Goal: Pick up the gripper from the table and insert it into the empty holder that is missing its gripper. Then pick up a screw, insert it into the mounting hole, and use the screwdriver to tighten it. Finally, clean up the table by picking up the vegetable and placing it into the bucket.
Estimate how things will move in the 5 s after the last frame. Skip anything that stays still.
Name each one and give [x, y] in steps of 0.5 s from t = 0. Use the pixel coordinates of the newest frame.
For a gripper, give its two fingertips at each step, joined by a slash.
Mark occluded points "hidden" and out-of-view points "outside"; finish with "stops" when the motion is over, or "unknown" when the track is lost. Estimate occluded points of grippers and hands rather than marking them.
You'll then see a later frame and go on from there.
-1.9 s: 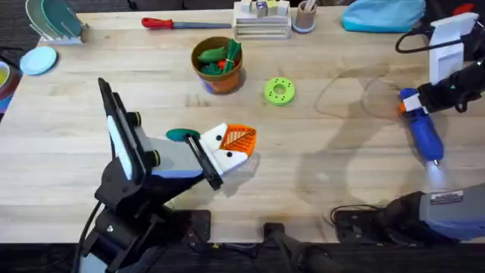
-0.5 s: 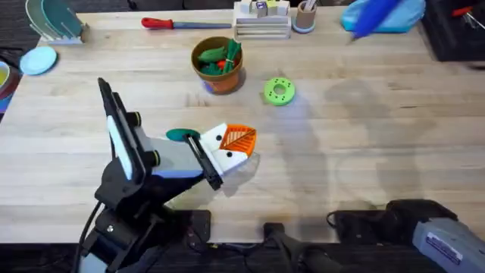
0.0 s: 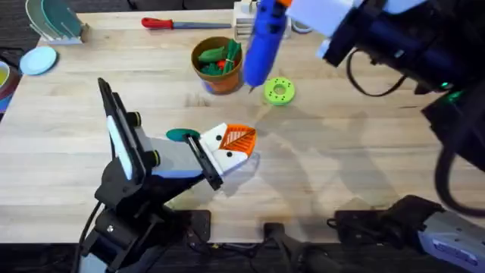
blue electric screwdriver: [269, 29] [231, 47] [214, 52] [212, 54] [211, 55] [210, 53] [209, 51] [209, 55] [216, 49] [231, 28] hidden
right gripper: [268, 2]/[271, 0] [212, 29]/[217, 6] [192, 39]/[202, 14] [191, 46]/[201, 20] [190, 51]/[200, 25] [189, 47]/[199, 21] [187, 43]/[197, 17] [188, 51]/[198, 24] [200, 43]/[210, 22] [229, 12]/[237, 6] [267, 22]/[272, 17]

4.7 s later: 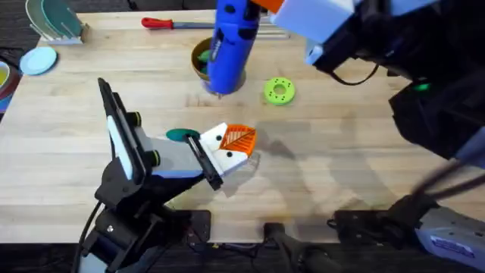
blue electric screwdriver: [237, 19] hidden hidden hidden hidden [343, 67] stops
left gripper: [255, 129]/[256, 131] [255, 129]/[256, 131] [255, 129]/[256, 131] [251, 125]/[258, 134] [246, 119]/[262, 138] [240, 112]/[266, 142] [228, 102]/[255, 128] [212, 89]/[234, 102] [212, 102]/[161, 140] [197, 114]/[164, 158] [196, 123]/[174, 152]
right gripper: [241, 0]/[249, 0] [284, 36]/[288, 28] [326, 73]/[327, 57] [341, 78]/[345, 69] [336, 63]/[348, 69] [332, 48]/[351, 70] [321, 45]/[346, 72] [306, 50]/[336, 76] stops

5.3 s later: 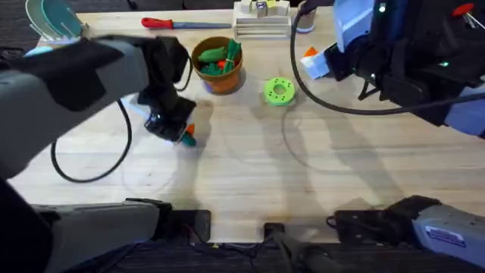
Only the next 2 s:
dark green toy cucumber: [183, 135] [192, 56] [203, 48] [211, 65] [209, 67]
left gripper: [192, 129]/[181, 140] [202, 46]/[189, 61] [212, 30]/[192, 51] [224, 25]/[191, 61] [233, 16]/[194, 55]
right gripper: [306, 50]/[336, 76] [306, 50]/[336, 76] [306, 50]/[336, 76] [308, 47]/[340, 72] [311, 42]/[346, 65]

